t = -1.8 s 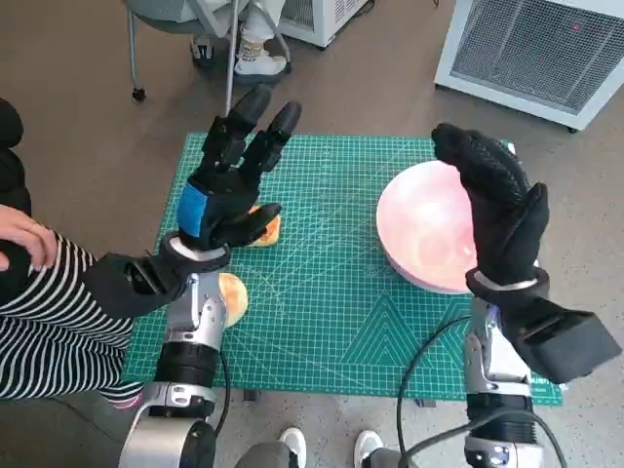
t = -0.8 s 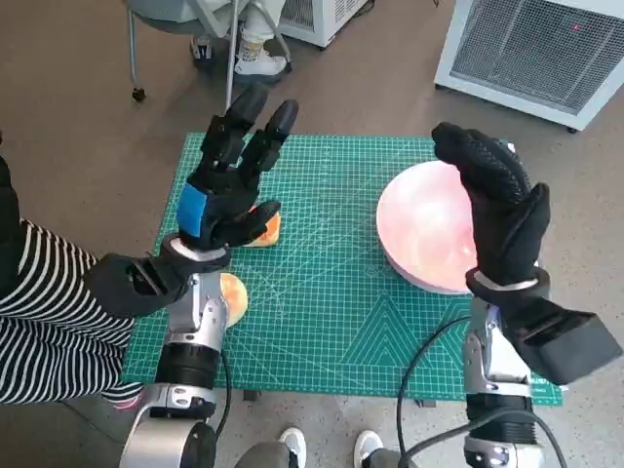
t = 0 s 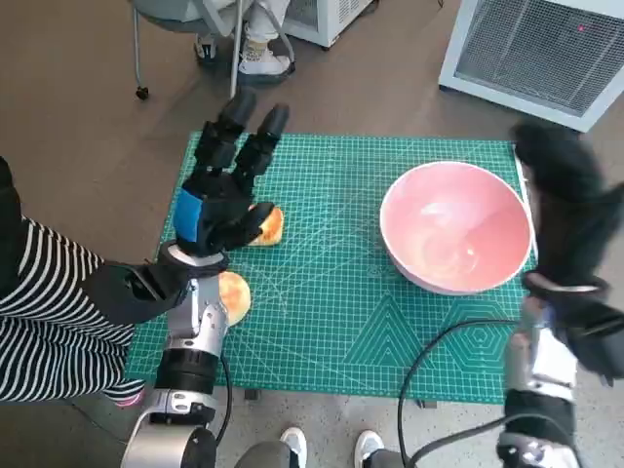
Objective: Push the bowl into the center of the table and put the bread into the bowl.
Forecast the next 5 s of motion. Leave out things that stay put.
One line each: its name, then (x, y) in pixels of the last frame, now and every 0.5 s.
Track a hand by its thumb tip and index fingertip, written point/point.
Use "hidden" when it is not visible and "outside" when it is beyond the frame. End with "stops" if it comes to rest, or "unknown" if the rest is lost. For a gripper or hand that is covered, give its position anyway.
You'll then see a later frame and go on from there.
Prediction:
pink bowl: (451, 227) (451, 227) (451, 227) (447, 228) (428, 230) (397, 234) (381, 235) (370, 236) stops
left robot hand: (269, 206)/(282, 109) (270, 204)/(279, 109) (269, 204)/(278, 111) (265, 206)/(272, 115) (259, 206)/(265, 117) (253, 208)/(259, 118) (251, 208)/(256, 118) (251, 208)/(255, 119) (255, 206)/(260, 119) (263, 202)/(270, 109) (260, 201)/(263, 105)
right robot hand: (620, 187)/(520, 132) (622, 180)/(585, 130) (622, 182)/(587, 154) (602, 186)/(555, 172) (553, 183)/(510, 175) (519, 173)/(475, 166) (500, 165)/(456, 159) (492, 154)/(448, 148) (518, 136)/(460, 118) (527, 147)/(446, 110) (521, 166)/(430, 121)
human hand: outside (17, 257)/(36, 241) (37, 232)/(53, 213) (34, 229)/(52, 211) (31, 230)/(50, 215) (34, 230)/(54, 217) (33, 228)/(53, 221) (33, 226)/(53, 223) (41, 229)/(58, 220) stops

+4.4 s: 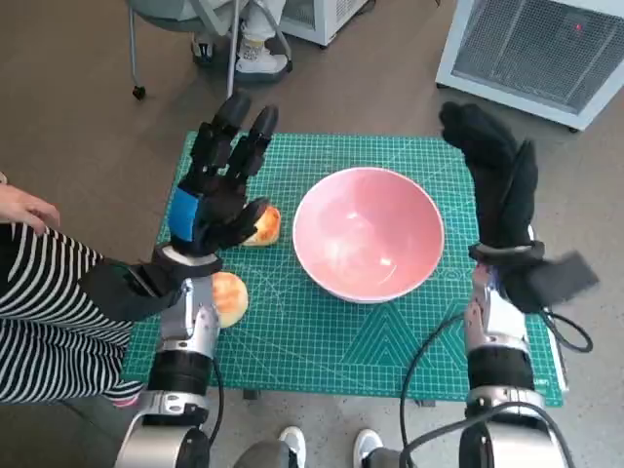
left robot hand: (264, 202)/(271, 110) (260, 201)/(265, 106) (256, 200)/(258, 101) (241, 201)/(253, 110) (229, 214)/(256, 141) (230, 225)/(261, 159) (232, 237)/(263, 178) (230, 247)/(259, 192) (233, 249)/(260, 196) (237, 251)/(261, 198) (236, 244)/(259, 193)
right robot hand: (528, 143)/(449, 108) (522, 162)/(433, 119) (516, 180)/(418, 130) (518, 179)/(422, 130) (520, 179)/(423, 129) (524, 179)/(427, 130) (526, 183)/(431, 132) (530, 185)/(433, 132) stops
human hand: (40, 230)/(58, 222) (41, 232)/(58, 221) (43, 233)/(59, 220) (42, 237)/(59, 228) (40, 240)/(57, 231) (37, 242)/(53, 231) (35, 243)/(54, 233) (34, 241)/(54, 231) (28, 244)/(53, 230) (19, 248)/(52, 230) (15, 248)/(50, 233)

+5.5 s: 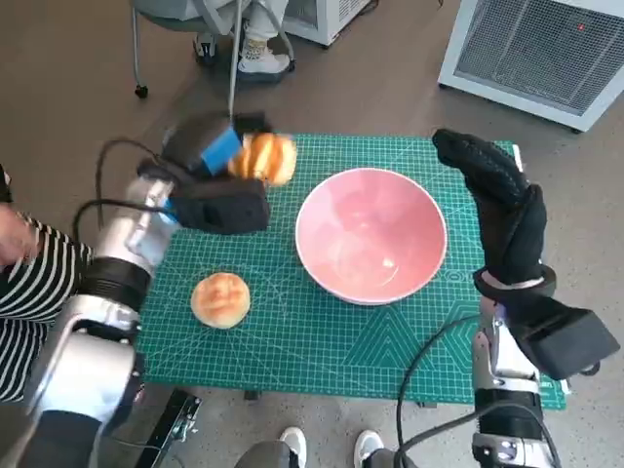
oblong ridged bread: (253, 159) (303, 178) (351, 197) (362, 235) (359, 255) (360, 256) (364, 253) (369, 250) stops
round bread bun: (218, 300) (218, 300) (218, 300) (218, 300) (218, 300) (218, 300) (218, 300) (218, 300) (218, 300) (225, 296) (233, 287)
left robot hand: (239, 187)/(268, 128) (281, 198)/(324, 150) (322, 210)/(377, 173) (335, 237)/(392, 200) (324, 249)/(390, 199) (285, 259)/(353, 199) (232, 277)/(298, 212) (179, 295)/(243, 224) (186, 309)/(246, 244) (200, 316)/(258, 257) (212, 309)/(266, 259)
right robot hand: (535, 188)/(439, 136) (541, 191)/(443, 137) (546, 193)/(447, 138) (551, 194)/(451, 139) (552, 200)/(452, 142) (552, 201)/(452, 144) (552, 201)/(452, 144) (551, 200)/(451, 144) (549, 198)/(449, 145) (552, 199)/(450, 146) (555, 202)/(453, 147)

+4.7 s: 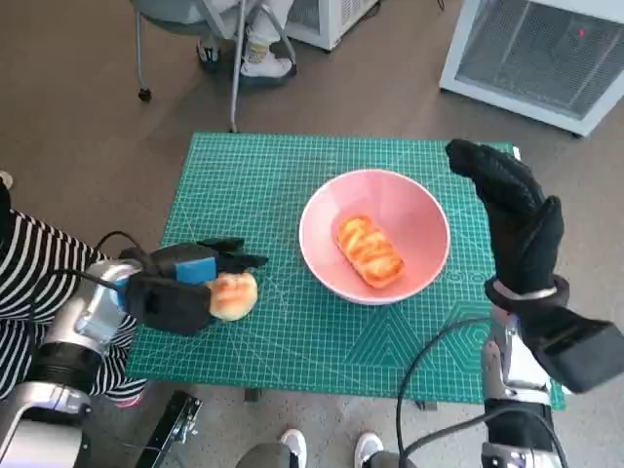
round bread bun: (229, 293) (236, 283) (238, 277) (235, 260) (264, 226) (323, 209) (351, 223) (355, 246) (347, 256) (344, 260) (344, 260)
left robot hand: (208, 317)/(265, 261) (215, 304)/(267, 258) (216, 295)/(265, 260) (210, 277)/(264, 244) (240, 246)/(295, 206) (300, 231)/(356, 190) (327, 241)/(390, 197) (330, 255)/(401, 206) (340, 244)/(397, 159) (325, 198)/(356, 92) (309, 178)/(334, 64)
right robot hand: (554, 200)/(451, 146) (557, 204)/(453, 148) (559, 203)/(455, 146) (557, 203)/(454, 148) (555, 202)/(453, 148) (558, 203)/(456, 149) (565, 207)/(463, 151) (574, 213)/(471, 154) (584, 208)/(477, 148) (597, 193)/(484, 128) (609, 172)/(489, 102)

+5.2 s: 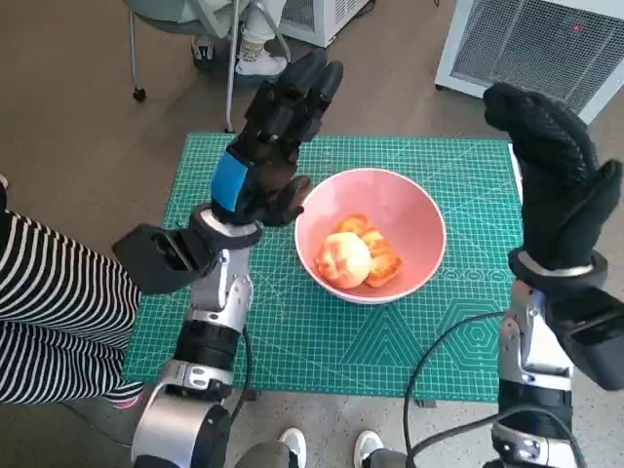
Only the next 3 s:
left robot hand: (306, 182)/(336, 66) (304, 182)/(332, 65) (302, 182)/(328, 63) (299, 181)/(324, 62) (293, 183)/(319, 64) (288, 188)/(314, 68) (284, 194)/(309, 74)
right robot hand: (613, 165)/(490, 93) (604, 158)/(484, 89) (594, 152)/(477, 85) (590, 149)/(473, 84) (590, 149)/(471, 84) (588, 152)/(469, 87) (586, 158)/(469, 91)

